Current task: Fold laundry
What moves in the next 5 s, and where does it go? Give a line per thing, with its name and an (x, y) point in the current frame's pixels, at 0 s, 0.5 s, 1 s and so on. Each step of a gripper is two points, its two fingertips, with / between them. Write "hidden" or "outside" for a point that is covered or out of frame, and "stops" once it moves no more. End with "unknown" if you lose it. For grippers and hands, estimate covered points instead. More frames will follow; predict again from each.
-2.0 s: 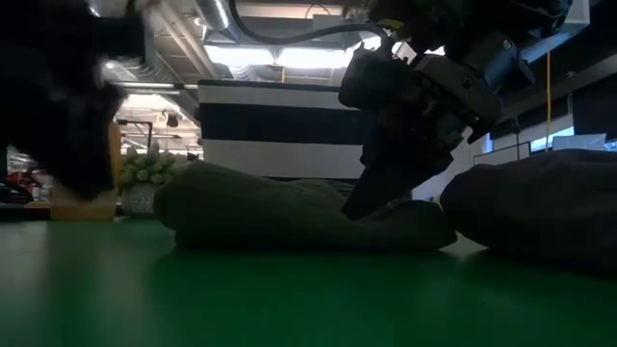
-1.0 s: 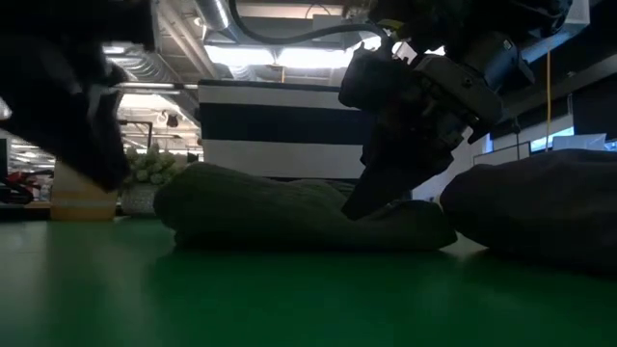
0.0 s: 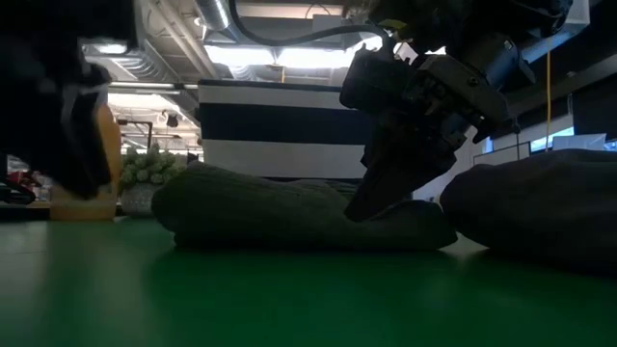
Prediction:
green cloth: (291, 212) (291, 212) (291, 212) (291, 212) (291, 212) (290, 213) (289, 213) (237, 222) (187, 224) (174, 226) (168, 245)
robot's left gripper: (108, 186)/(96, 199) (168, 116)/(156, 118) (213, 106)/(195, 105) (222, 117)/(204, 120) (190, 149)/(174, 153) (185, 196)/(181, 196) (199, 211)/(199, 212) (37, 242)/(36, 242) outside outside outside
robot's right gripper: (347, 218)/(347, 218) (341, 168)/(340, 168) (348, 151)/(348, 152) (385, 77)/(384, 77) (427, 56)/(427, 56) (443, 32)/(442, 32) outside outside outside outside/(413, 5) (440, 17)/(360, 40)

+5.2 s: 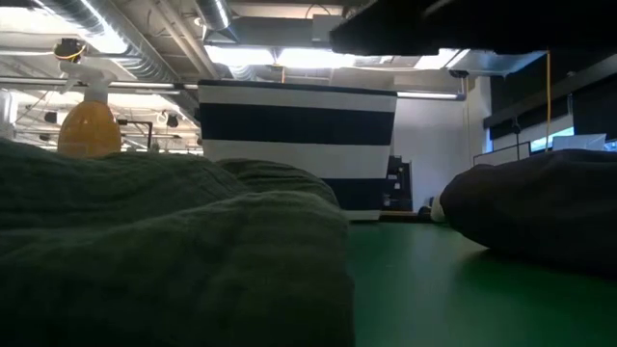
green cloth: (166, 253) (166, 253) (166, 253) (165, 251) (159, 242) (154, 215) (164, 172) (164, 173) (161, 175) (161, 177) (164, 183)
robot's right gripper: (415, 29)/(335, 44) (348, 115)/(269, 85) (368, 285)/(243, 161) outside/(242, 216) (249, 249)/(246, 242) (233, 241)/(233, 240) (228, 110)/(228, 110) (229, 115)/(230, 115) (225, 120)/(225, 120) (223, 122)/(223, 122) (237, 144)/(238, 144)

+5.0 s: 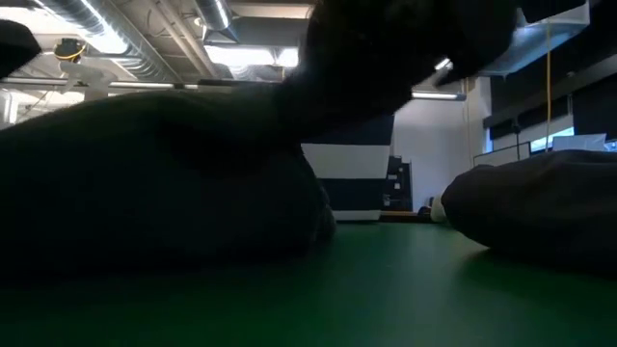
green cloth: (164, 183) (174, 203) (195, 203) (187, 183) (181, 149) (197, 139) (192, 142) (188, 145) (177, 156) (155, 177) (142, 190)
robot's left gripper: outside outside (52, 202)/(47, 204) (92, 169)/(89, 170) (75, 83)/(70, 81) outside outside outside outside (37, 129)/(35, 128) (67, 206)/(66, 205)
robot's right gripper: (237, 144)/(238, 144) (358, 108)/(336, 109) (309, 10)/(267, 50) (352, 200)/(316, 150) (354, 184)/(346, 173) (377, 55)/(375, 55) (411, 54)/(410, 54) outside (247, 57)/(247, 57) (251, 154)/(251, 155) (243, 222)/(243, 222)

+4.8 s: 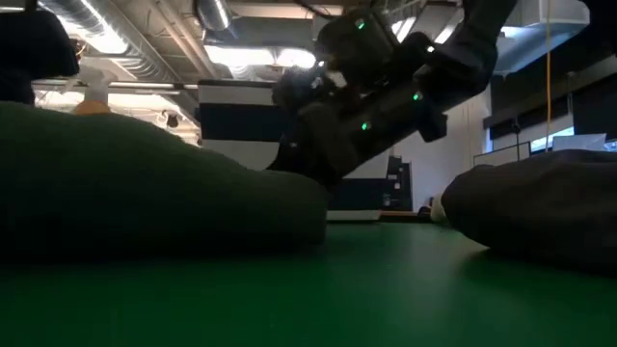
robot's left gripper: (59, 192)/(58, 191) (70, 211)/(67, 208) (74, 166)/(64, 154) (108, 112)/(103, 98) (135, 114)/(126, 99) (113, 200)/(108, 194) (144, 125)/(139, 112) (159, 101)/(157, 89) (159, 100)/(157, 87) (162, 92)/(159, 77) (177, 69)/(176, 54)
robot's right gripper: (243, 209)/(243, 209) (247, 228)/(247, 228) (248, 231)/(248, 231) (248, 231)/(248, 231) (244, 225)/(244, 225) (259, 173)/(262, 173) (261, 125)/(265, 131) (251, 104)/(253, 110) (247, 94)/(251, 105) (240, 75)/(244, 88) (240, 68)/(242, 83)

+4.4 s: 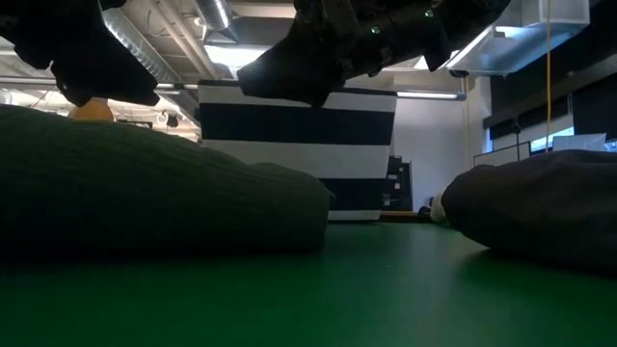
robot's left gripper: (158, 100)/(156, 87) (176, 71)/(176, 54) (184, 36)/(178, 20) (183, 45)/(177, 34) (196, 64)/(197, 57) stops
robot's right gripper: (240, 76)/(244, 89) (240, 68)/(242, 83) (259, 36)/(260, 52) (294, 61)/(293, 74) (315, 60)/(312, 73) (315, 65)/(313, 77) (315, 64)/(312, 76) (315, 64)/(312, 76) (314, 74)/(312, 86) (308, 75)/(307, 88) (307, 73)/(306, 86)

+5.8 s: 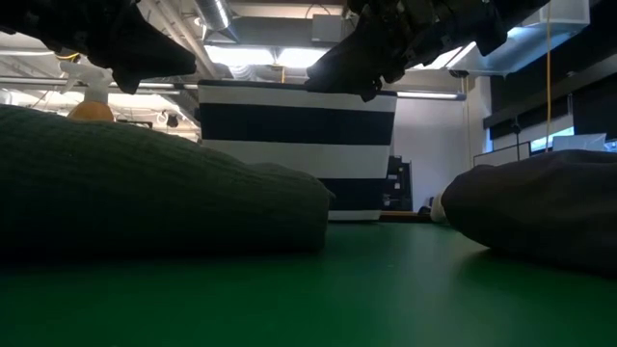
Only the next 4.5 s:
robot's left gripper: (196, 66)/(195, 59) (195, 65)/(194, 58) (195, 65)/(194, 57) (193, 63)/(192, 53) (193, 63)/(191, 52) (189, 59)/(186, 47) (191, 60)/(188, 49) (191, 61)/(189, 50) (192, 61)/(190, 51) (189, 78)/(188, 69)
robot's right gripper: (307, 73)/(306, 86) (308, 67)/(305, 81) (311, 50)/(306, 70) (311, 50)/(305, 70) (306, 38)/(301, 60) (315, 23)/(305, 49) (324, 42)/(314, 67) (322, 37)/(311, 62) (313, 50)/(306, 70) (303, 65)/(302, 79)

